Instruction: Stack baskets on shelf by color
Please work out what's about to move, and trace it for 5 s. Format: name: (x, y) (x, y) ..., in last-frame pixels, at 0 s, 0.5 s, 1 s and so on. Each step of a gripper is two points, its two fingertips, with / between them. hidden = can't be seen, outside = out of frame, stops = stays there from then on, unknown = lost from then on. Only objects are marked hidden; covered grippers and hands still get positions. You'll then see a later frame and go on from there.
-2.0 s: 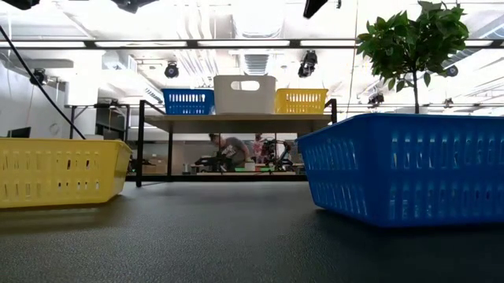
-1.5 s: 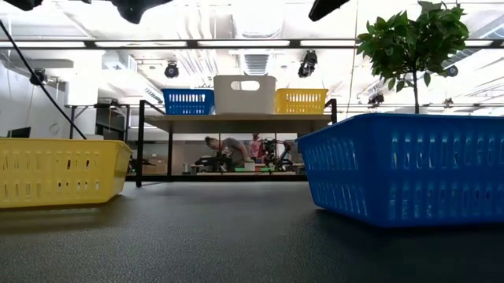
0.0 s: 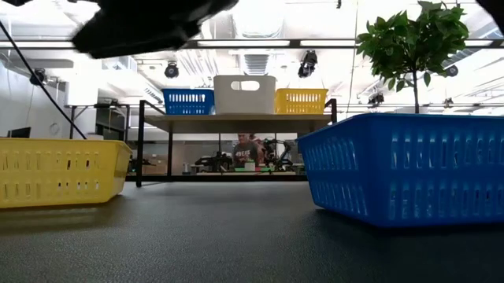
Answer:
yellow slotted basket: (57, 173) (57, 173) (58, 173) (94, 155) (155, 125) (231, 63) (274, 45) (296, 53) (298, 80) (298, 93) (298, 98)
right gripper: (88, 55)/(73, 41) (17, 128)/(17, 141) (57, 161)/(58, 157) (105, 141)/(106, 137) (174, 104)/(175, 100) (250, 38)/(251, 35) (285, 28)/(287, 26) (303, 43)/(304, 40) (303, 73)/(304, 70) (300, 83)/(301, 80) (303, 71)/(300, 67)

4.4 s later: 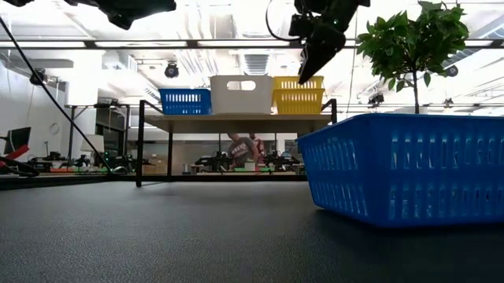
right gripper: (300, 84)/(302, 81) (302, 78)/(300, 74) (310, 44)/(302, 41) (319, 17)/(308, 15) outside outside outside outside outside outside outside

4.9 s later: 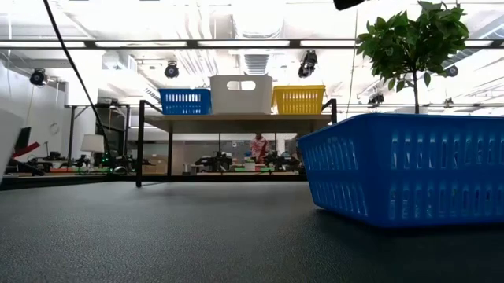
white plastic bin: (5, 141) hidden hidden hidden hidden (238, 40) (239, 51) (239, 61) (240, 65) stops
left gripper: outside outside outside outside outside (241, 21)/(240, 18) (243, 35)/(242, 32) (245, 50)/(244, 47) stops

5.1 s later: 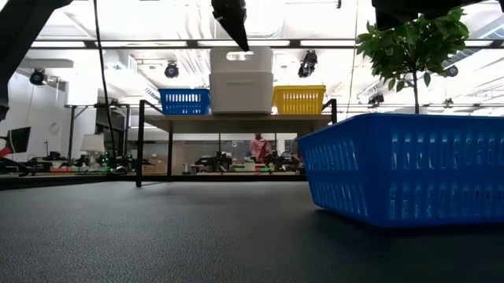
white plastic bin: (241, 69) (241, 78) (241, 83) stops
left gripper: (247, 52)/(247, 49) (261, 36)/(259, 33) (261, 51)/(259, 48) (250, 89)/(248, 86) (250, 90)/(249, 86) outside outside outside outside outside outside
right gripper: outside outside outside outside outside outside (347, 25)/(344, 21) (370, 81)/(363, 79) (421, 135)/(408, 134) (429, 156)/(417, 154) (419, 154)/(411, 152)

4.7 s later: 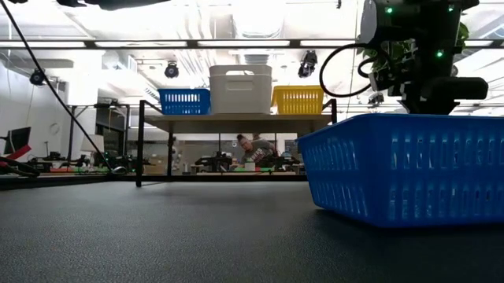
white plastic bin: hidden hidden hidden hidden (376, 149) (324, 66) (271, 12) (244, 26) (243, 53) (243, 54) (243, 61)
right gripper: (427, 156)/(417, 154) (414, 153)/(407, 151) (402, 150)/(397, 148) (391, 148)/(388, 146) (391, 149)/(388, 147) outside outside (240, 37)/(242, 34) (244, 58)/(246, 55) (245, 59)/(247, 56) (249, 43)/(249, 40)

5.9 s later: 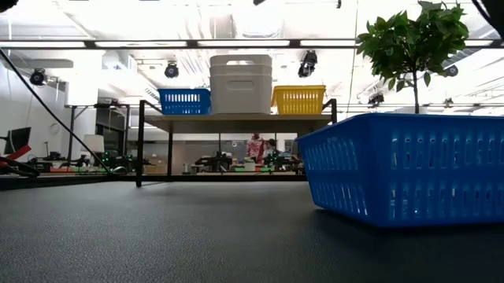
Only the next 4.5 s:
blue slotted basket: (408, 170) (408, 170) (408, 170) (408, 170) (408, 170) (408, 170) (408, 170) (408, 170) (408, 170) (389, 167)
left gripper: outside outside outside outside outside outside outside outside (312, 147)/(359, 131) (330, 145)/(352, 135)
right gripper: (256, 5)/(254, 2) outside outside (320, 5)/(316, 2) outside outside outside outside (383, 35)/(384, 29) (383, 37)/(385, 31)

